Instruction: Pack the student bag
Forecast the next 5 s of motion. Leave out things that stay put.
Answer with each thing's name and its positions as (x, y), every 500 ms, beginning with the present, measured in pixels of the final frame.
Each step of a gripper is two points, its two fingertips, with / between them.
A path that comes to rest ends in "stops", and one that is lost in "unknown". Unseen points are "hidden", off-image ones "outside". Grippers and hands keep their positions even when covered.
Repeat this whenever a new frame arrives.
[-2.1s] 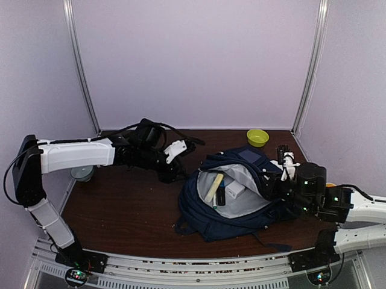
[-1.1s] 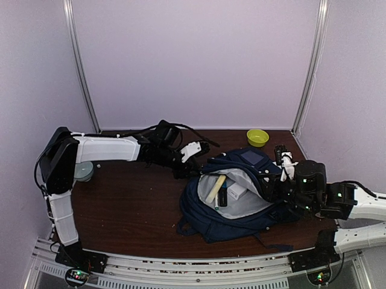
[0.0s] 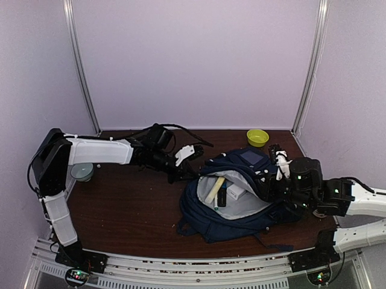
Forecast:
navy blue backpack: (236, 195) (236, 195) (235, 196) (235, 196) (227, 197) (219, 200) (218, 202) stops
pale yellow highlighter: (215, 190) (213, 193) (212, 196) (212, 195) (203, 198) (200, 207) (207, 216) (208, 218) (208, 218) (207, 218) (204, 219)
black marker with blue cap: (222, 194) (221, 195) (219, 196) (220, 196) (210, 198) (207, 205) (213, 212) stops
white charger block: (236, 191) (233, 193) (230, 194) (231, 194) (221, 195) (213, 196) hidden hidden hidden hidden hidden
left gripper: (200, 177)/(200, 175) (191, 180)/(192, 176) (184, 184)/(187, 177) (187, 190)/(189, 184) (178, 194)/(179, 190) (177, 211)/(178, 208) (181, 222)/(182, 219) (176, 217)/(176, 215) (176, 216)/(176, 213) (176, 214)/(176, 212) (170, 211)/(170, 209)
right gripper: (258, 188)/(258, 185) (249, 192)/(249, 189) (244, 193)/(244, 190) (247, 192)/(247, 189) (236, 191)/(236, 188) (228, 192)/(228, 189) (234, 197)/(234, 194) (239, 200)/(239, 197) (241, 199)/(241, 196) (241, 200)/(241, 197) (236, 202)/(236, 199)

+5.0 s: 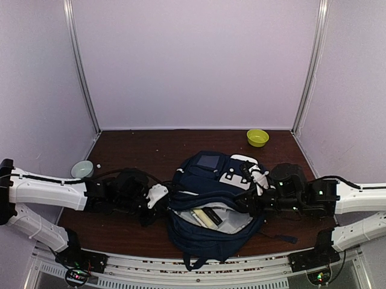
navy blue backpack: (217, 204) (216, 206) (216, 206) (217, 206) (217, 206) (217, 206) (218, 206) (220, 206) (223, 205) stops
left gripper: (170, 211)/(170, 208) (166, 214)/(166, 212) (166, 215)/(166, 213) (167, 218)/(167, 216) (168, 220)/(168, 218) (174, 223)/(174, 221) (188, 229)/(188, 227) (200, 232)/(200, 230) (214, 235)/(215, 232) (229, 236)/(230, 233) (216, 231)/(217, 225)
right gripper: (237, 202)/(237, 199) (223, 197)/(224, 190) (194, 200)/(191, 194) (183, 198)/(182, 195) (185, 190)/(184, 187) (186, 187)/(185, 184) (194, 184)/(193, 180) (216, 175)/(215, 168) (240, 167)/(238, 157) (260, 175)/(259, 163) (268, 187)/(268, 175)

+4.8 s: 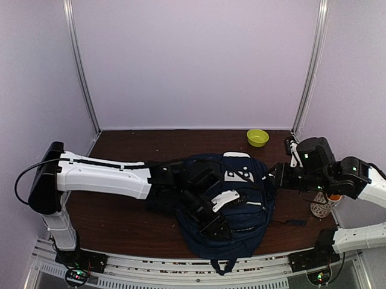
navy blue backpack: (226, 204) (226, 204) (226, 204) (226, 204) (226, 204) (225, 204) (225, 203) (220, 202) (200, 199) stops
left gripper: (230, 238)/(232, 233) (196, 221)/(198, 214) (191, 227)/(192, 221) (197, 226)/(198, 221) (202, 231)/(203, 226) (205, 235)/(205, 231) (205, 235)/(205, 231) (196, 232)/(196, 228) (187, 229)/(187, 226) (192, 223)/(192, 219) (197, 216)/(197, 213)
right gripper: (268, 182)/(267, 172) (269, 192)/(269, 180) (264, 197)/(265, 185) (262, 197)/(263, 187) (261, 197)/(261, 189) (258, 198)/(259, 191) (253, 199)/(253, 193) (237, 196)/(237, 192) (214, 183)/(214, 179) (217, 203)/(217, 197) (220, 222)/(221, 216)

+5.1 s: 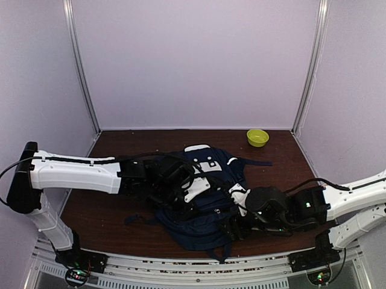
left gripper: (198, 214)/(198, 211) (198, 214)/(198, 211) (199, 214)/(199, 211) (195, 215)/(196, 212) (190, 215)/(191, 212) (186, 215)/(186, 212) (186, 218)/(187, 214) (189, 220)/(189, 215) (193, 220)/(192, 216) (194, 222)/(193, 218) (197, 222)/(197, 218)
right gripper: (221, 228)/(222, 221) (220, 219)/(221, 215) (226, 216)/(227, 212) (228, 212)/(228, 208) (228, 208)/(228, 204) (224, 208)/(225, 205) (222, 211)/(223, 208) (219, 214)/(220, 211) (211, 218)/(211, 214) (206, 219)/(207, 215) (210, 217)/(211, 213)

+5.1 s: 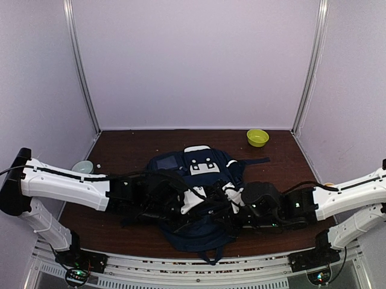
navy blue backpack: (195, 197) (194, 199) (190, 199) (190, 199) (190, 199) (190, 199) (186, 201) (181, 202) stops
left gripper: (198, 222)/(198, 219) (182, 221)/(182, 217) (172, 222)/(173, 217) (190, 220)/(189, 215) (201, 218)/(200, 213) (198, 214)/(198, 211) (188, 213)/(188, 210) (178, 214)/(178, 211) (162, 203)/(163, 196) (143, 186)/(145, 174) (125, 168)/(127, 152)
right gripper: (212, 216)/(212, 213) (216, 208)/(217, 205) (213, 208)/(214, 205) (214, 210)/(214, 206) (215, 211)/(215, 207) (219, 208)/(220, 204) (224, 202)/(225, 199) (222, 197)/(222, 193) (234, 185)/(235, 178) (255, 171)/(255, 159) (275, 157)/(275, 140)

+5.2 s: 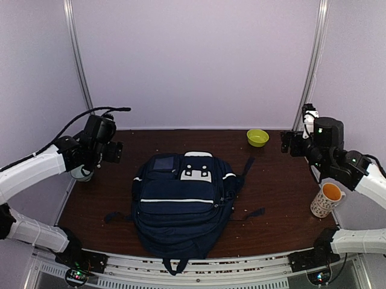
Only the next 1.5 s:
left gripper: (118, 163)/(121, 144) (101, 172)/(103, 156) (99, 175)/(101, 159) (98, 174)/(99, 158)
right gripper: (282, 152)/(282, 133) (299, 151)/(301, 134) (292, 170)/(294, 156) (288, 170)/(291, 155)

